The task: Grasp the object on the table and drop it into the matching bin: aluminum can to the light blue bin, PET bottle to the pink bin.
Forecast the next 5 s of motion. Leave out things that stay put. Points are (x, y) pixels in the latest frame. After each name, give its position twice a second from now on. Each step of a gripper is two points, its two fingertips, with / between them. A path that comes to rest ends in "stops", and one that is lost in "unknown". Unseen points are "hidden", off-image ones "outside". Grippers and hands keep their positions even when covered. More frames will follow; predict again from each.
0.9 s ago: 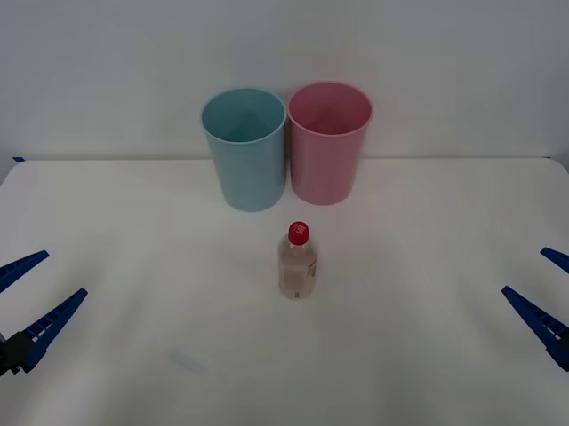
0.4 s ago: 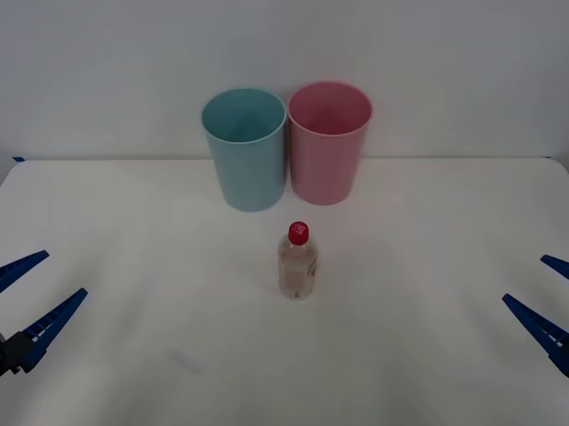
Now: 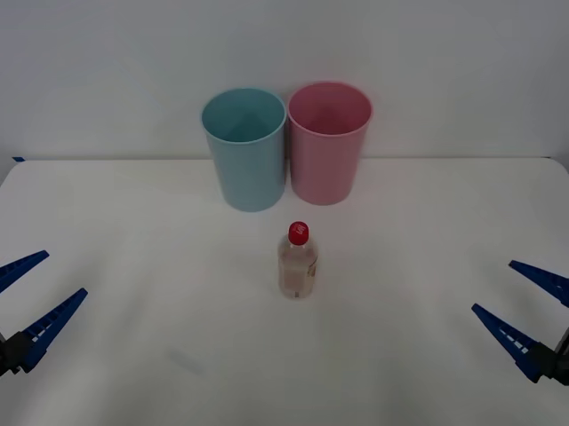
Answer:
clear PET bottle with red cap: (298, 264) (298, 264) (298, 264) (298, 264) (298, 264) (297, 264) (297, 264) (296, 265) (296, 262) (298, 254) (325, 226)
robot's right gripper: (482, 307)/(515, 268) (434, 309)/(466, 266) (379, 308)/(407, 265) (342, 300)/(371, 259) (313, 294)/(344, 255) (292, 290)/(325, 252) (274, 285)/(309, 248) (268, 281)/(302, 247) (281, 266)/(289, 258) (284, 258)/(291, 252) (306, 226)/(314, 221)

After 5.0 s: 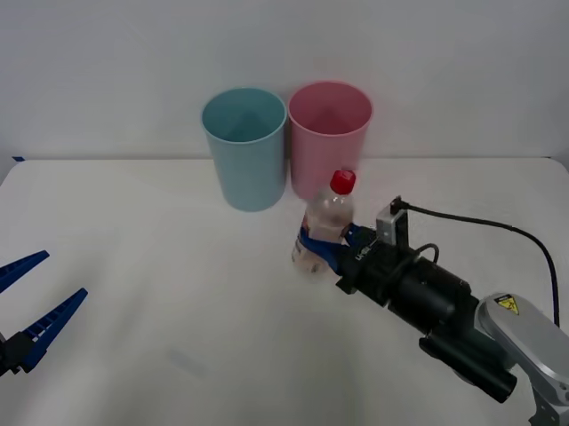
clear PET bottle with red cap: (325, 226) (354, 167) (362, 110) (362, 63) (356, 48) (348, 49) (339, 75) (332, 112) (326, 144) (328, 151) (329, 147)
robot's right gripper: (306, 226)/(314, 221) (333, 170)/(340, 166) (345, 100)/(353, 96) (344, 59)/(352, 56) (339, 40)/(348, 37) (333, 44)/(341, 40) (313, 51)/(355, 34) (317, 70)/(359, 49) (345, 116)/(385, 90) (382, 181)/(418, 145) (416, 242)/(452, 200)

